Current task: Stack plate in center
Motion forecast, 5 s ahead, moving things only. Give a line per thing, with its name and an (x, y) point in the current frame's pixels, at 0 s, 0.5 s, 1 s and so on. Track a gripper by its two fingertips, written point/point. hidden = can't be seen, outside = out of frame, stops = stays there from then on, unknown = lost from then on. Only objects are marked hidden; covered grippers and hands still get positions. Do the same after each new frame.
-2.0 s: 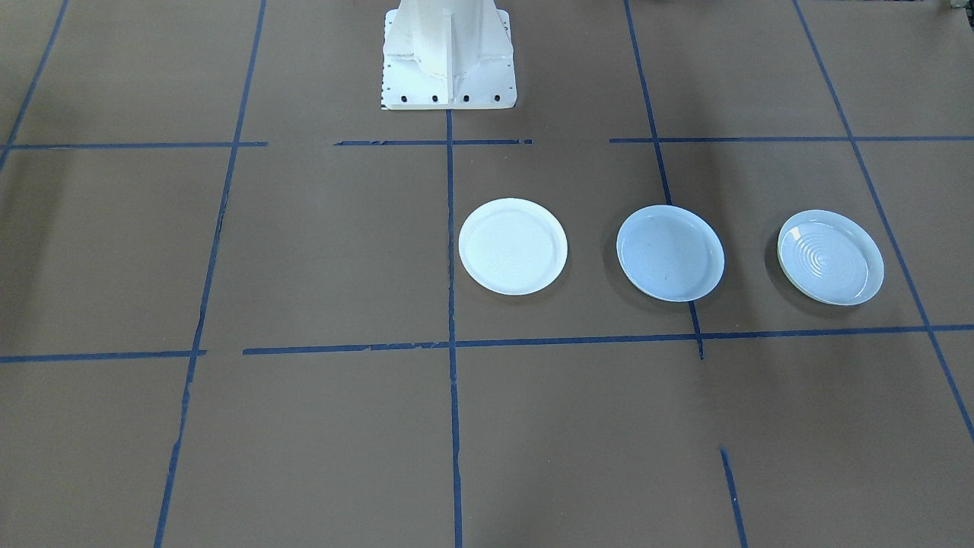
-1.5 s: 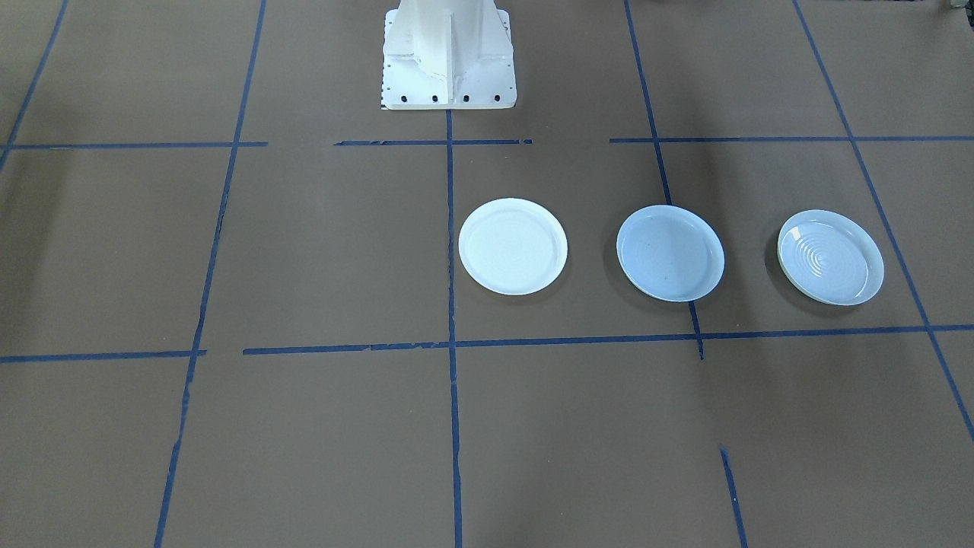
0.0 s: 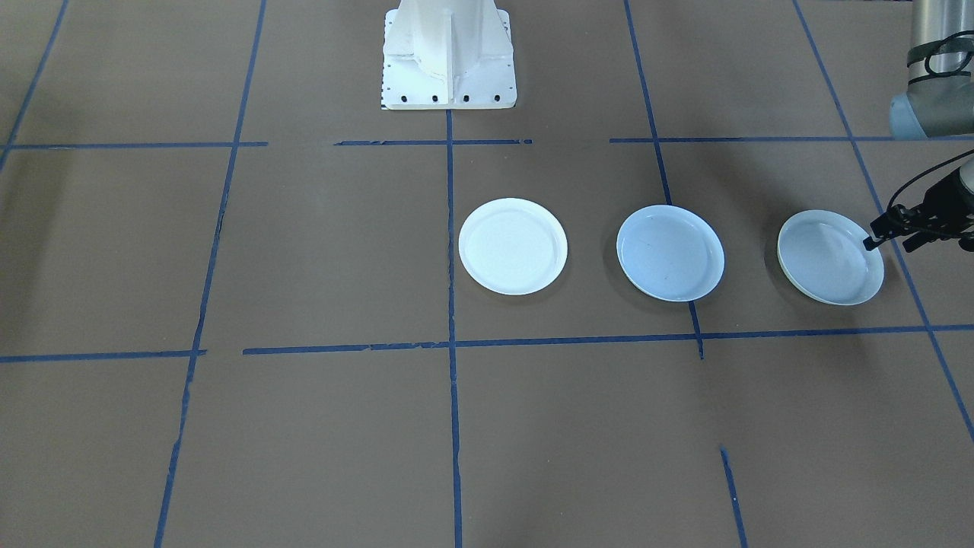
light blue plate: (831, 257) (834, 256) (827, 251) (813, 243) (800, 235) (752, 238) (702, 242) (677, 250) (670, 253) stops
black robot gripper: (866, 245)/(904, 250) (873, 246)/(887, 250) (868, 243)/(874, 246) (858, 236)/(864, 239) (847, 230)/(853, 233) (796, 228)/(803, 231) (744, 227)/(751, 230) (714, 226)/(723, 230) (649, 219)/(671, 220) (572, 212)/(610, 207) (561, 216)/(586, 214)

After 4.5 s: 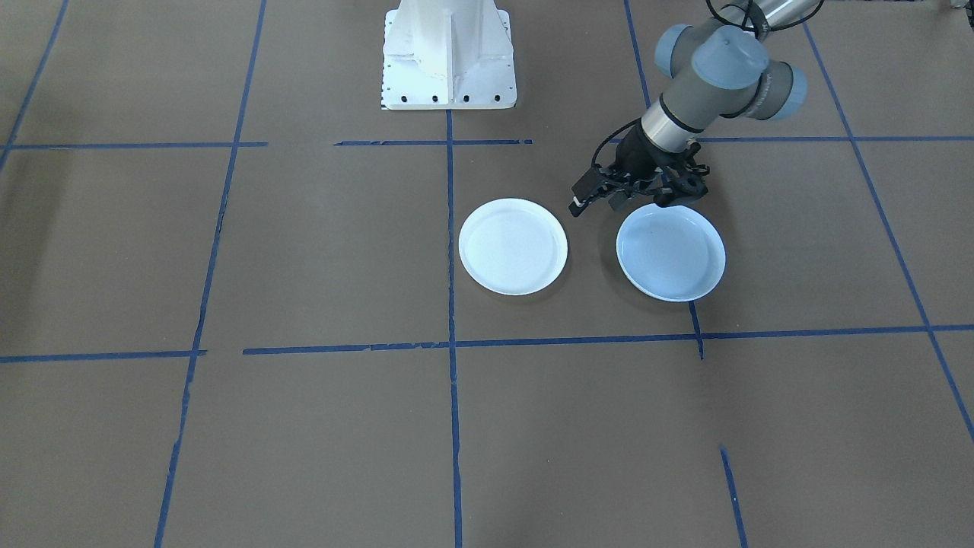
white plate: (513, 247) (513, 247) (513, 247) (509, 238) (534, 231) (595, 235) (656, 238) (670, 245) stops
black robot gripper: (572, 212)/(612, 207) (562, 216)/(587, 214) (551, 220)/(563, 221) (547, 217)/(553, 218) (578, 215)/(584, 217) (639, 223)/(645, 226) (701, 231)/(707, 234) (715, 234)/(731, 238) (727, 234)/(755, 240) (809, 231)/(838, 237) (891, 228)/(921, 234)

